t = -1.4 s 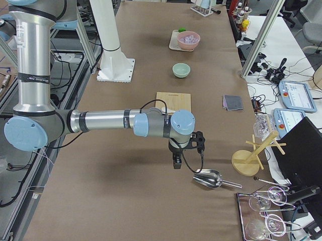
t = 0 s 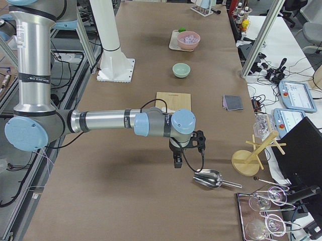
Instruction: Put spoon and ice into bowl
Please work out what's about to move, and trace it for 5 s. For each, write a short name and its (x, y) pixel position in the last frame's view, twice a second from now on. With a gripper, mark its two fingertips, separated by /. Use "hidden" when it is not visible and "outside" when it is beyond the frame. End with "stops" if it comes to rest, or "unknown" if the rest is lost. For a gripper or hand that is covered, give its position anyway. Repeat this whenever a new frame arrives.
robot's left gripper: outside outside outside outside outside outside outside outside outside (194, 9)/(189, 11) (193, 21)/(187, 24)
robot's right gripper: (175, 146)/(176, 164) (175, 146)/(176, 164) (175, 146)/(176, 164) (175, 146)/(176, 164) (175, 146)/(176, 164) (175, 146)/(176, 164) (175, 146)/(177, 163) (177, 141)/(178, 159) (183, 131)/(186, 148) (187, 122)/(189, 139) (188, 119)/(190, 136)

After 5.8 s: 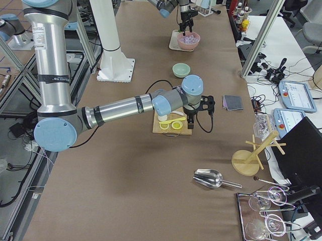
clear ice cube: (186, 38) (186, 38) (186, 38) (186, 38) (186, 38) (188, 38) (191, 38) (193, 39) (190, 51) (190, 54) (190, 57)
robot's left gripper: (190, 32)/(184, 36) (190, 34)/(184, 37) (190, 36)/(184, 39) (189, 38)/(184, 40) (187, 39)/(186, 40) (185, 35)/(184, 36) (190, 34)/(190, 34) (194, 39)/(193, 40) (190, 51)/(190, 51) (190, 54)/(190, 54) (191, 57)/(190, 58)
robot's right gripper: (190, 112)/(190, 127) (189, 108)/(189, 123) (189, 106)/(189, 120) (188, 105)/(189, 119) (189, 105)/(189, 119) (188, 104)/(189, 117) (185, 100)/(184, 112) (181, 102)/(180, 111) (179, 105)/(178, 113) (178, 108)/(177, 115) (177, 111)/(177, 115)

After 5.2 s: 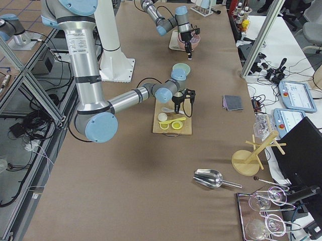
white spoon: (172, 111) (177, 100) (180, 93) (182, 87) (183, 81) (184, 76) (184, 71) stops
clear ice cube: (190, 59) hidden hidden hidden hidden hidden (180, 72) stops
robot's left gripper: (191, 57)/(190, 58) (186, 62)/(185, 63) (180, 66)/(180, 67) (183, 62)/(181, 64) (195, 37)/(192, 39) (208, 5)/(204, 9) outside outside outside outside outside
robot's right gripper: (177, 111)/(177, 113) (182, 100)/(182, 102) (187, 89)/(187, 92) (188, 86)/(188, 88) (186, 79)/(186, 81) (188, 69)/(187, 71) (192, 67)/(192, 69) (189, 65)/(189, 68) (188, 56)/(186, 65) (190, 62)/(192, 72) (189, 83)/(191, 94)

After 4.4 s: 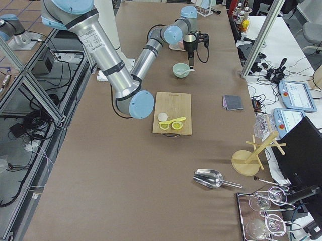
robot's right gripper: (191, 59)/(191, 68) (190, 80)/(192, 91) (183, 107)/(186, 119) (179, 132)/(179, 149) (173, 148)/(173, 166) (172, 152)/(172, 170) stops

